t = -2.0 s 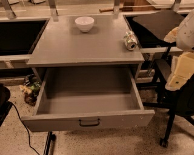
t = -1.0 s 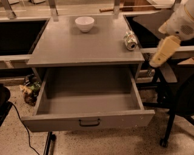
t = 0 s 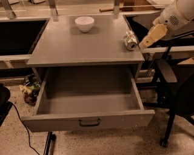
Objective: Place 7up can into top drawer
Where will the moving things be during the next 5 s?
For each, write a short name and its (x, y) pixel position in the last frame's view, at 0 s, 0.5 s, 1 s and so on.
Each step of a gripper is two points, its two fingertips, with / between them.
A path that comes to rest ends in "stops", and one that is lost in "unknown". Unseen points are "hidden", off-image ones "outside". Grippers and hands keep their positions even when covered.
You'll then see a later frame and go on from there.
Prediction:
7up soda can: (130, 40) (130, 40) (130, 40) (130, 40) (130, 40) (130, 40) (130, 40) (131, 40) (132, 40) (131, 36) (130, 29)
robot gripper with yellow fingers: (141, 47)/(153, 23) (134, 42)/(144, 24) (125, 39)/(134, 20) (124, 41)/(133, 23) (125, 40)/(133, 24) (125, 40)/(134, 25) (123, 41)/(133, 26) (123, 42)/(132, 30) (125, 43)/(132, 34) (125, 41)/(132, 32) (126, 34)/(133, 25)

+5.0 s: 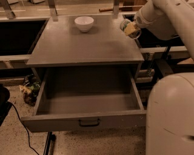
7up soda can: (130, 29) (125, 26) (123, 25) (122, 26) (115, 33) (107, 44) (104, 45) (96, 56) (90, 71) (91, 79) (92, 87)
robot gripper with yellow fingers: (126, 34)/(133, 25) (121, 32)/(128, 22) (119, 31)/(126, 21) (120, 33)/(126, 22) (115, 42)/(120, 28) (107, 52)/(112, 38) (105, 54)/(109, 39) (98, 63)/(101, 49) (92, 78)/(95, 64) (92, 87)/(95, 73) (92, 96)/(95, 81)

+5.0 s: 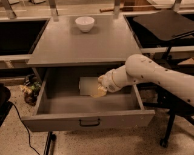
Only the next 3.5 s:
7up soda can: (92, 87) (92, 87) (92, 86) (94, 86) (95, 88) (95, 89) (94, 91) (93, 91)
robot gripper with yellow fingers: (92, 96)/(95, 81) (92, 95)/(96, 81) (92, 94)/(96, 81) (94, 93)/(98, 81) (94, 94)/(98, 82) (94, 96)/(98, 84) (93, 97)/(98, 85) (91, 99)/(101, 83)

